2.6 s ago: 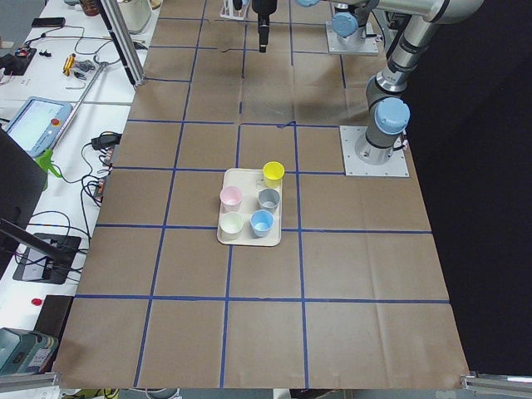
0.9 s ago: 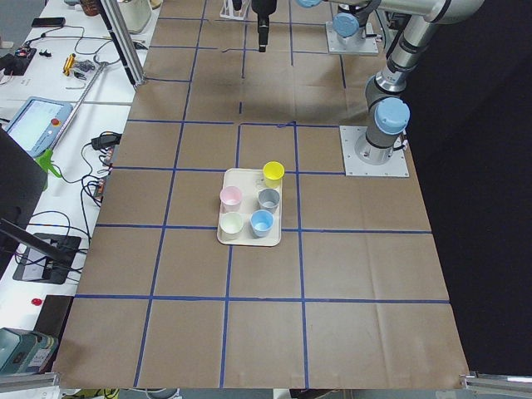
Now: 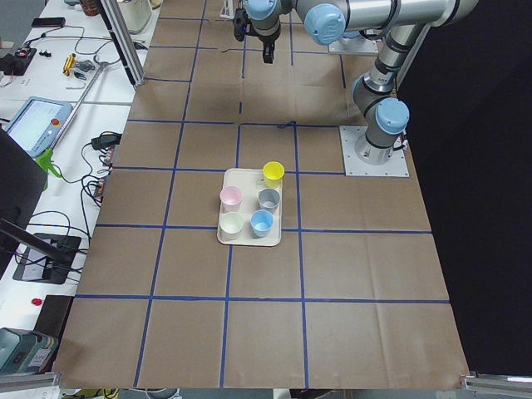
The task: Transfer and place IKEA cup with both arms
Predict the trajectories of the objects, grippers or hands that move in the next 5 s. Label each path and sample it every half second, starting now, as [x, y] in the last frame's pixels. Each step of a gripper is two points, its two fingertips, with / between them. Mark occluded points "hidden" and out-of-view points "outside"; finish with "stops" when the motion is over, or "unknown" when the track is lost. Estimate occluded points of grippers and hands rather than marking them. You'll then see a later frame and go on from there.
robot's left gripper: [271, 58]/[274, 31] [275, 55]/[279, 27] [266, 51]/[269, 24] [253, 30]/[254, 2] [251, 17]/outside [254, 13]/outside [254, 4]/outside [253, 2]/[253, 2] [253, 2]/[253, 1] [255, 3]/[255, 2] [268, 38]/[268, 37]
robot's right gripper: outside outside/[258, 1] outside/[262, 11] outside/[263, 14] outside/[263, 15] outside/[263, 15] outside/[263, 15] outside/[262, 14] outside/[260, 12] outside outside

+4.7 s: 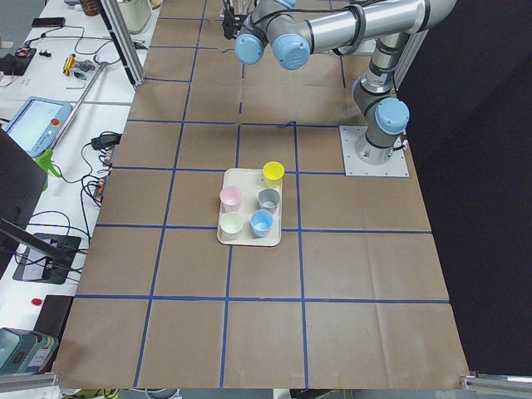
light blue cup: hidden hidden [253, 109] [249, 129] [245, 152] [241, 172] [241, 174] [244, 173] stops
robot's left gripper: [261, 14]/[261, 13] [268, 53]/[269, 52] [254, 98]/[254, 97] [239, 135]/[239, 134] [240, 155]/[240, 155] [242, 162]/[242, 162] [242, 166]/[242, 163] [242, 172]/[242, 159] [242, 153]/[242, 135] [244, 97]/[245, 80] [251, 63]/[254, 47]

